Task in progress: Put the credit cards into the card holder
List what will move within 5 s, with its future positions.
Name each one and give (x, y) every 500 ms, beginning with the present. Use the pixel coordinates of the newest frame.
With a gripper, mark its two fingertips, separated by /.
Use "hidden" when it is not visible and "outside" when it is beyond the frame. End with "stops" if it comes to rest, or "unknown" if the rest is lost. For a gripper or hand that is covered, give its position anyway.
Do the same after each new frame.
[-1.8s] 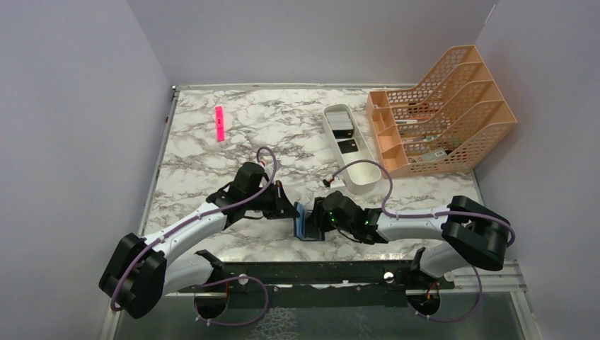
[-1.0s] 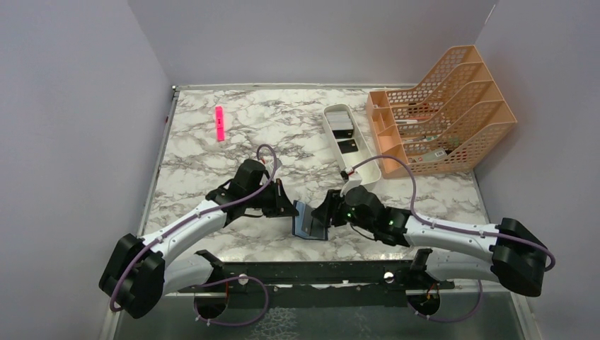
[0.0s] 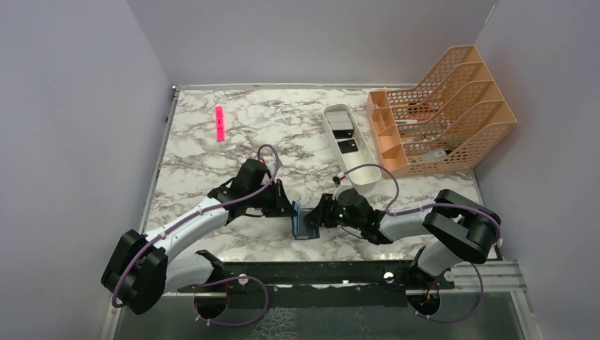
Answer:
black credit card: (343, 132) (343, 132) (343, 132) (343, 132) (343, 132) (343, 132) hidden hidden hidden hidden (337, 114)
robot's left gripper: (297, 213)/(297, 213) (294, 215)/(294, 215) (298, 212)/(298, 212) (291, 209)/(296, 208) (272, 196)/(284, 194) (268, 191)/(283, 191) (261, 181)/(285, 184) (254, 176)/(280, 180) stops
robot's right gripper: (306, 217)/(312, 216) (303, 216)/(310, 215) (314, 214)/(323, 213) (323, 199)/(336, 196) (335, 156)/(351, 152) (347, 141)/(360, 132) (343, 140)/(349, 126) (340, 137)/(343, 124) (341, 129)/(343, 123) (343, 122)/(343, 122) (342, 122)/(342, 122)

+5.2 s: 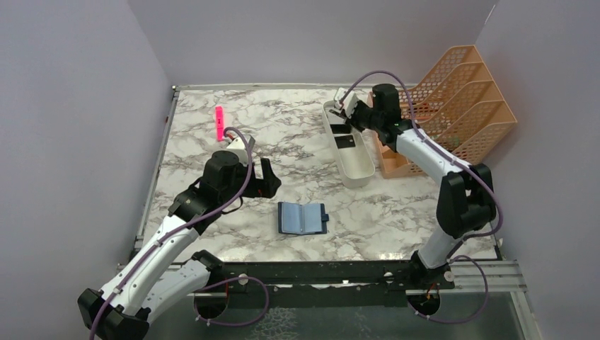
black credit card: (337, 114) (329, 147) (318, 187) (310, 212) (310, 214) (309, 217) (307, 218) stops
robot's left gripper: (255, 178)/(280, 181) (264, 204)/(286, 202) (271, 217)/(286, 214) (279, 221)/(280, 221) (279, 223)/(279, 223) stops
robot's right gripper: (343, 116)/(343, 116) (336, 141)/(336, 141) (323, 192)/(323, 192) (316, 209)/(316, 209) (316, 212)/(316, 212) (315, 215)/(315, 215) (313, 215)/(313, 215) (312, 217)/(312, 217) (305, 218)/(306, 219) (299, 220)/(301, 221) (299, 220)/(305, 221)

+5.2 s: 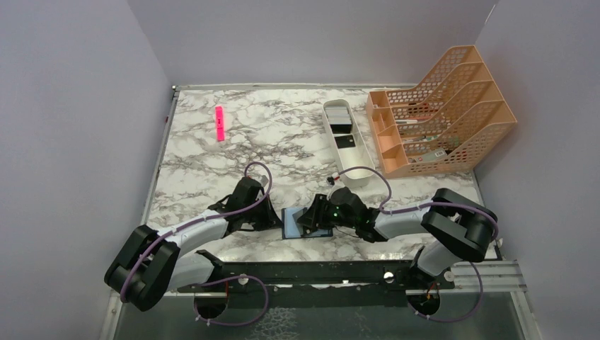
robot's left gripper: (283, 224)/(283, 224) (283, 224)/(283, 224) (282, 226)/(282, 226) (284, 228)/(284, 228) (285, 229)/(285, 229) (286, 230)/(286, 230) (287, 230)/(287, 230) (286, 225)/(290, 223) (281, 201)/(301, 197) (278, 192)/(300, 194) (268, 187)/(291, 192)
robot's right gripper: (298, 220)/(306, 221) (307, 217)/(308, 217) (308, 218)/(308, 218) (308, 215)/(308, 215) (302, 217)/(302, 218) (302, 213)/(308, 215) (302, 217)/(307, 218) (301, 215)/(310, 214) (319, 166)/(332, 161) (340, 135)/(351, 124) (344, 132)/(348, 119)

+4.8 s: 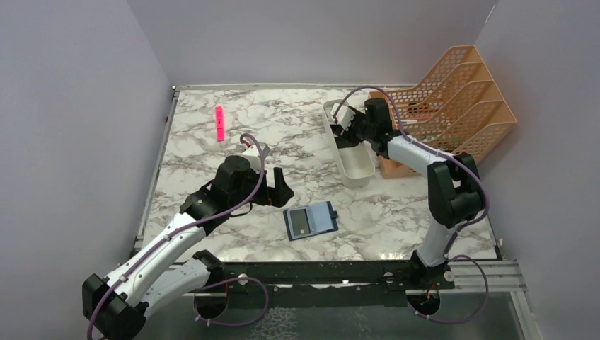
black credit card: (340, 128) hidden hidden hidden hidden (337, 120) (337, 124) (335, 148) (332, 163) (329, 162) (322, 169)
robot's left gripper: (270, 188)/(293, 193) (267, 188)/(290, 193) (266, 189)/(290, 194) (266, 189)/(290, 194) (267, 189)/(290, 194) (266, 190)/(290, 194) (269, 195)/(290, 194) (291, 180)/(301, 177) (304, 165)/(311, 162) (317, 167)/(320, 166) (319, 169)/(319, 169)
robot's right gripper: (344, 133)/(350, 121) (339, 131)/(342, 118) (339, 129)/(341, 119) (340, 126)/(341, 120) (340, 123)/(340, 123) (344, 115)/(344, 115) (345, 120)/(345, 120) (337, 153)/(337, 153) (340, 168)/(340, 168) (336, 167)/(336, 167) (332, 170)/(332, 170)

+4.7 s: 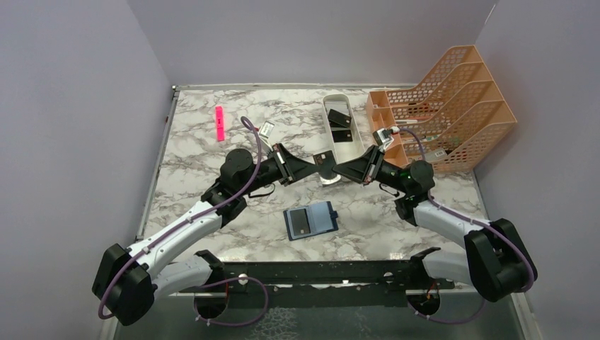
black credit card: (325, 162) (320, 175) (314, 187) (309, 200) (303, 213) (303, 218) (304, 219) stops
robot's left gripper: (319, 167)/(319, 167) (319, 171)/(320, 171) (315, 181)/(315, 181) (303, 203)/(303, 203) (299, 217)/(299, 217) (300, 214)/(300, 214) (303, 216)/(303, 216) (303, 216)/(303, 216) (303, 212)/(303, 212) (303, 213)/(303, 213) (302, 218)/(302, 218)
robot's right gripper: (333, 168)/(333, 168) (332, 173)/(332, 173) (330, 183)/(331, 184) (333, 197)/(338, 198) (328, 211)/(332, 211) (328, 215)/(330, 215) stops

